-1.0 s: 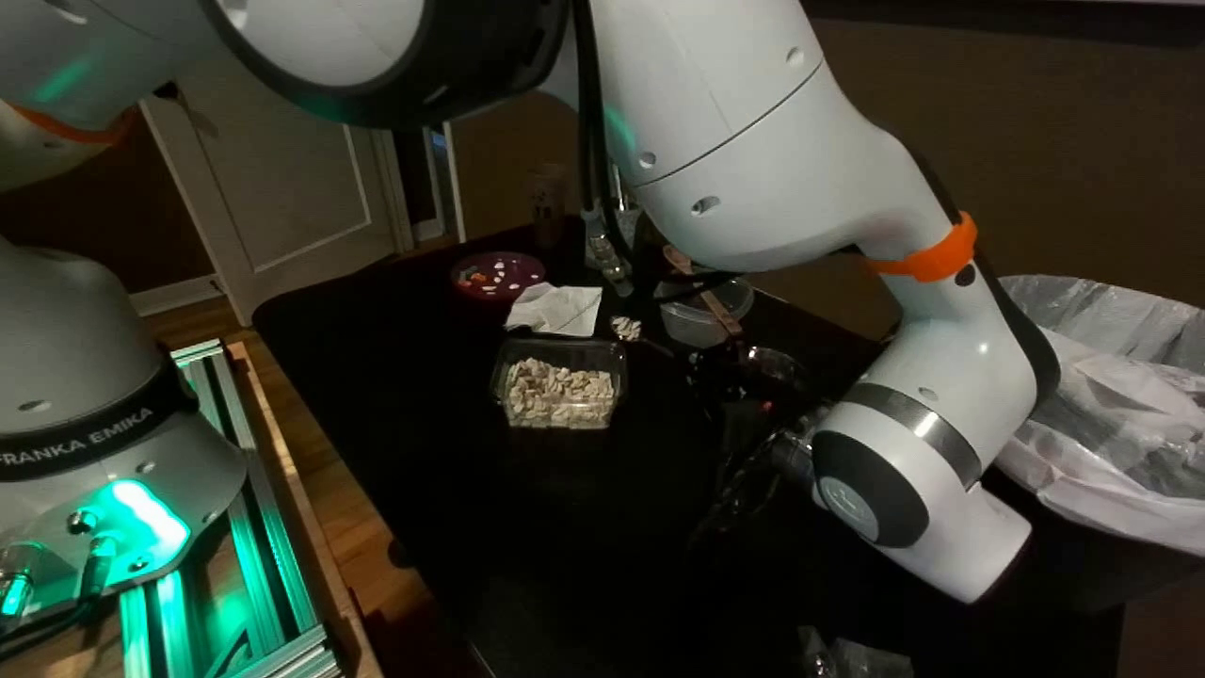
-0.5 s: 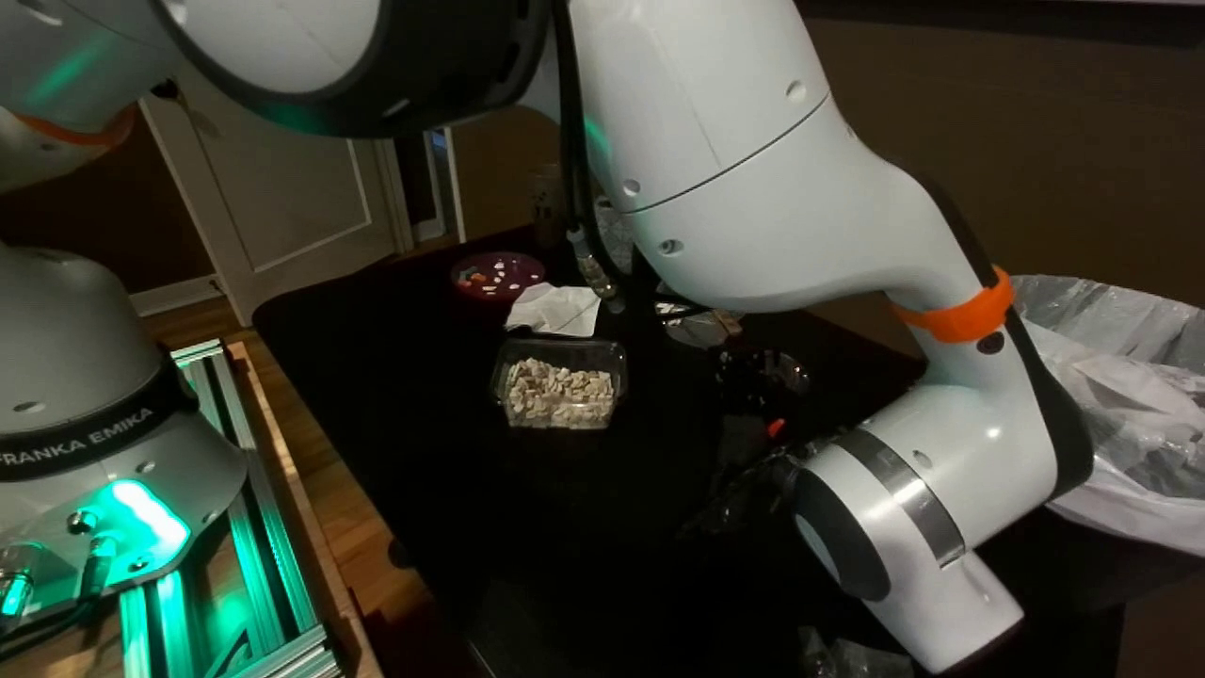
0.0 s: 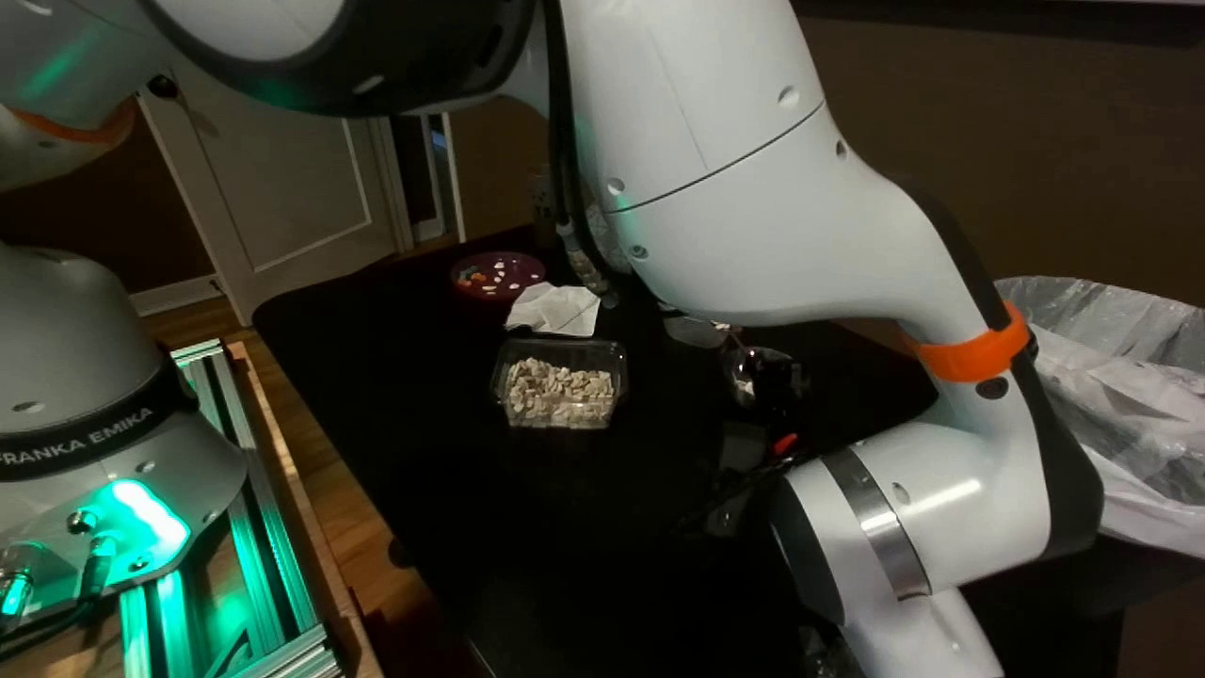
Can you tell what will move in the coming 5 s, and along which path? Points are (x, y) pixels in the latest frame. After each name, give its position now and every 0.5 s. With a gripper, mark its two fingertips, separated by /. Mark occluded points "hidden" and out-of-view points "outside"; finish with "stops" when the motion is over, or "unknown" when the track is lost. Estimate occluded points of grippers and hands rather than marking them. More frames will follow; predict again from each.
metal spoon: (736, 343) (766, 353) (781, 360) hidden hidden hidden hidden hidden hidden (623, 333) (627, 344)
gripper: (748, 363)/(748, 361) (775, 370)/(776, 367) (786, 375)/(786, 372) (784, 393)/(783, 390) (784, 386)/(782, 383) (785, 378)/(783, 375) (773, 378)/(771, 376) (762, 353)/(759, 350) (706, 327)/(704, 324) (638, 338)/(637, 335) (590, 363)/(589, 360)

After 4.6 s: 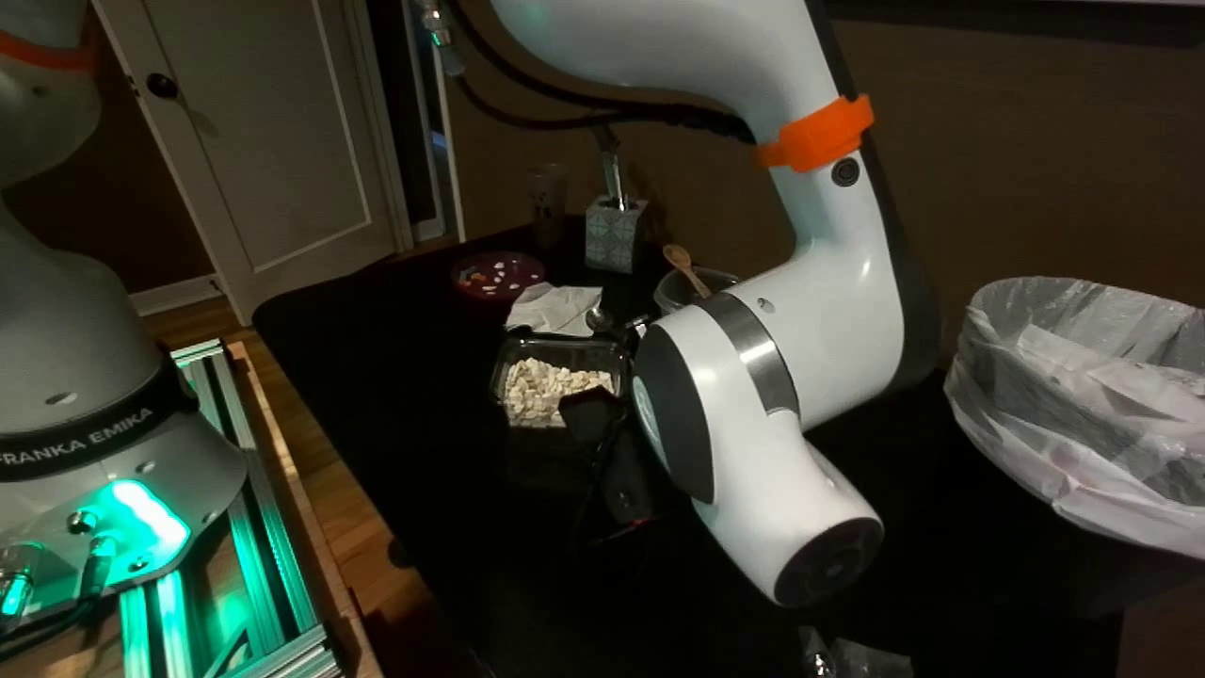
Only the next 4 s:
metal spoon: (623, 333) (628, 347) (633, 360) (636, 369) hidden hidden hidden hidden hidden
clear plastic container of nuts: (559, 382) (559, 391) (559, 399) (572, 410) (603, 422) (579, 425) (554, 427) (535, 429) (535, 429)
gripper: (626, 342)/(625, 339) (584, 370)/(583, 367) (602, 418)/(602, 414) (636, 427)/(636, 424) (668, 438)/(669, 434) (652, 447)/(653, 444) (590, 460)/(593, 457) (550, 485)/(577, 460) (586, 472)/(620, 402)

